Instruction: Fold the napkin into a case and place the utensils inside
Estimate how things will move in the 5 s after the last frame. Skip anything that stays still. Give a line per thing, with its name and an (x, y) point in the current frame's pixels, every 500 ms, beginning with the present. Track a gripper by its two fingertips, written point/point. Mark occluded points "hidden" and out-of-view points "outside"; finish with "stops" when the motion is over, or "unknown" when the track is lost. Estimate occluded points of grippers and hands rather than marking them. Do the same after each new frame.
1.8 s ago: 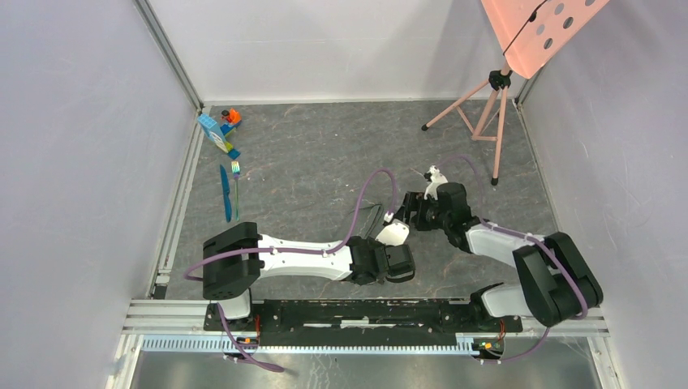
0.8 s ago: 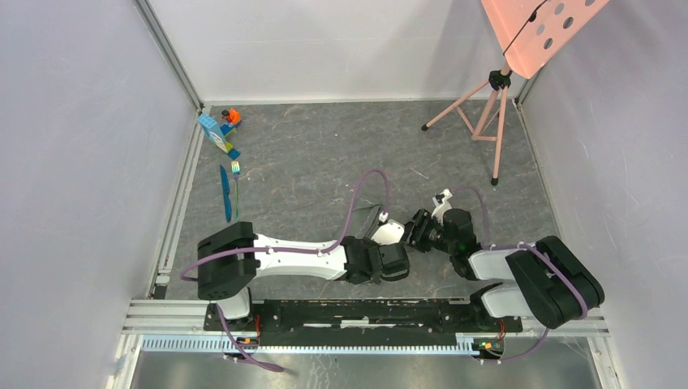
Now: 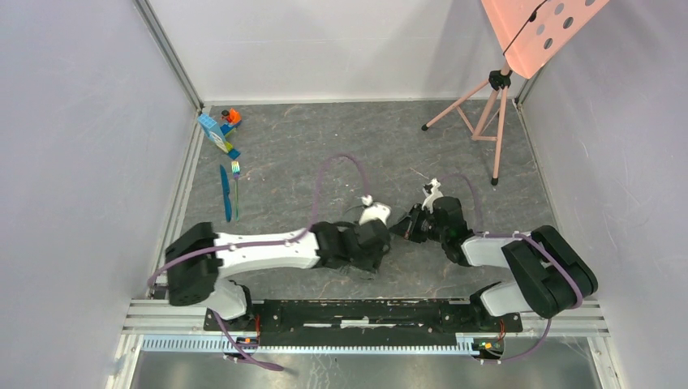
robot's left gripper: (365, 255)/(379, 261) (359, 211)/(362, 211) (368, 214)/(368, 214) (369, 214)/(369, 214) (361, 212)/(369, 211) (366, 230)/(373, 231) (363, 231)/(368, 231) (363, 231)/(363, 231) (364, 229)/(364, 229) (363, 229)/(366, 230) (372, 208)/(374, 208)
robot's right gripper: (390, 229)/(390, 229) (390, 224)/(390, 224) (386, 220)/(386, 220) (368, 218)/(368, 218) (368, 217)/(368, 217) (367, 216)/(367, 216) (366, 215)/(366, 215) (383, 211)/(395, 212) (384, 216)/(398, 215) (392, 214)/(392, 214) (395, 215)/(395, 215)

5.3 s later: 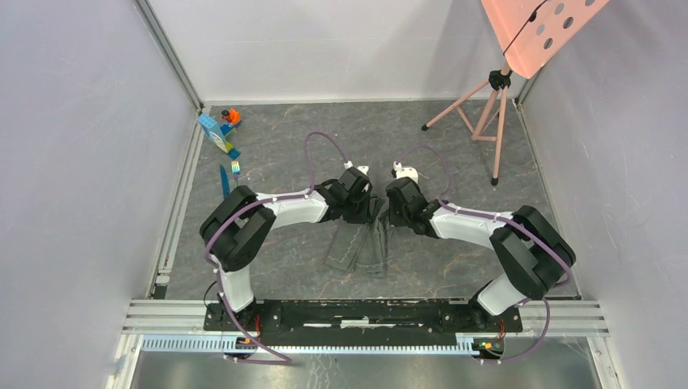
dark grey cloth napkin: (360, 237) (361, 236) (362, 237) (364, 237) (366, 237) (371, 236) (377, 235) (380, 235) stops
robot's left gripper: (371, 220)/(371, 220) (362, 220)/(366, 220) (359, 220)/(366, 220) (359, 219)/(367, 220) (372, 208)/(375, 208) (372, 216)/(376, 216) (373, 216)/(377, 216) (386, 223)/(397, 226) (392, 242)/(402, 245) (385, 247)/(403, 260) (379, 264)/(392, 282)
robot's right gripper: (394, 215)/(394, 215) (392, 209)/(392, 209) (388, 211)/(388, 211) (392, 208)/(392, 208) (393, 207)/(393, 207) (403, 205)/(403, 205) (414, 210)/(414, 210) (428, 215)/(441, 215) (418, 225)/(435, 227) (417, 230)/(435, 231) (417, 233)/(434, 234)

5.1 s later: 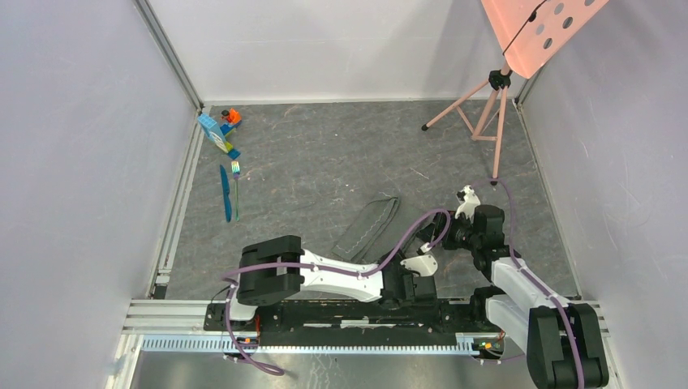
robot's left gripper: (376, 263)/(388, 280) (379, 270)/(379, 270) (380, 264)/(380, 264) (379, 264)/(379, 264) (375, 264)/(375, 264) (375, 266)/(375, 266) (371, 243)/(383, 248) (389, 222)/(392, 222) (386, 210)/(386, 210) (387, 210)/(387, 210) (374, 208)/(383, 208)
robot's right gripper: (416, 234)/(433, 234) (408, 232)/(422, 237) (395, 239)/(406, 249) (391, 234)/(400, 246) (400, 226)/(406, 236) (407, 229)/(408, 231) (408, 223)/(408, 223) (408, 219)/(408, 219) (401, 209)/(401, 209) (384, 207)/(384, 207) (386, 204)/(386, 204)

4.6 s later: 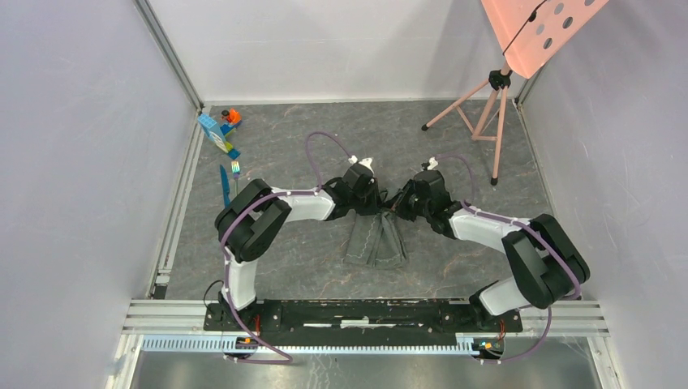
dark grey cloth napkin: (376, 231) (376, 230) (375, 229) (375, 229) (372, 230) (367, 229) (366, 230) (362, 227) (367, 224) (370, 220) (372, 218)
robot's left gripper: (386, 210)/(386, 210) (364, 206)/(375, 206) (349, 228)/(352, 228) (357, 233)/(357, 233) (350, 236)/(351, 236) (322, 235)/(326, 235) (316, 234)/(320, 234) (314, 235)/(318, 234) (325, 236)/(334, 235) (343, 239)/(355, 240) (356, 241)/(369, 244)
robot's right gripper: (384, 205)/(384, 205) (385, 204)/(385, 204) (380, 204)/(380, 204) (375, 205)/(375, 205) (371, 208)/(371, 208) (360, 204)/(364, 206) (345, 200)/(364, 202) (322, 195)/(342, 189) (360, 192)/(380, 183) (389, 227)/(407, 225) (393, 243)/(398, 243)

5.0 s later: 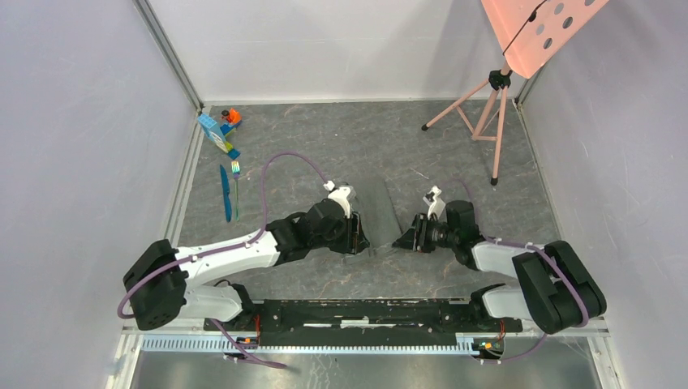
robot's left gripper: (356, 241)/(369, 243) (348, 253)/(370, 261) (373, 261)/(393, 276) (373, 261)/(377, 265) (372, 253)/(372, 253) (366, 252)/(366, 252) (368, 250)/(368, 250) (367, 252)/(368, 253) (341, 235)/(359, 240) (350, 223)/(365, 221) (367, 222)/(368, 221)
robot's right gripper: (392, 245)/(397, 245) (387, 243)/(404, 243) (419, 230)/(436, 233) (415, 235)/(429, 238) (396, 233)/(408, 241) (392, 216)/(403, 227) (380, 222)/(390, 232) (382, 219)/(382, 219) (374, 211)/(374, 211) (385, 204)/(385, 204) (374, 203)/(374, 203)

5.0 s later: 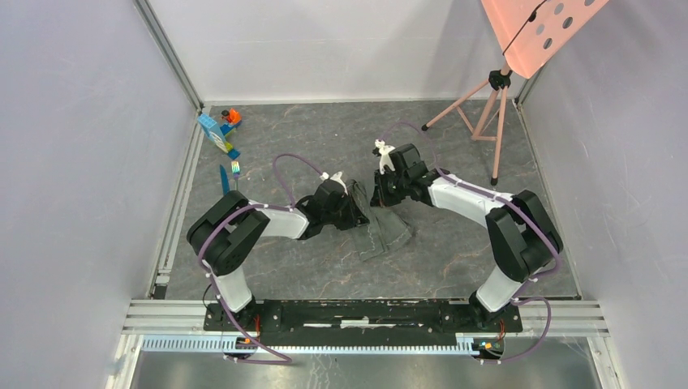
dark grey cloth napkin: (378, 222) (371, 223) (365, 223) (364, 221) (361, 220) (355, 221) (350, 221) (349, 222) (348, 225) (349, 227) (353, 229)
robot's left gripper: (367, 221)/(368, 221) (364, 222)/(365, 221) (338, 219)/(351, 216) (344, 225)/(346, 225) (339, 230)/(343, 228) (284, 223)/(295, 210) (255, 222)/(270, 208) (248, 225)/(263, 211) (281, 212)/(292, 202) (329, 203)/(329, 203) (320, 218)/(320, 218)
robot's right gripper: (372, 204)/(372, 204) (359, 209)/(359, 209) (357, 206)/(357, 206) (355, 203)/(355, 203) (358, 204)/(358, 204) (350, 206)/(350, 206) (342, 214)/(342, 214) (337, 219)/(343, 214) (323, 230)/(333, 224) (327, 230)/(333, 227) (325, 225)/(337, 216)

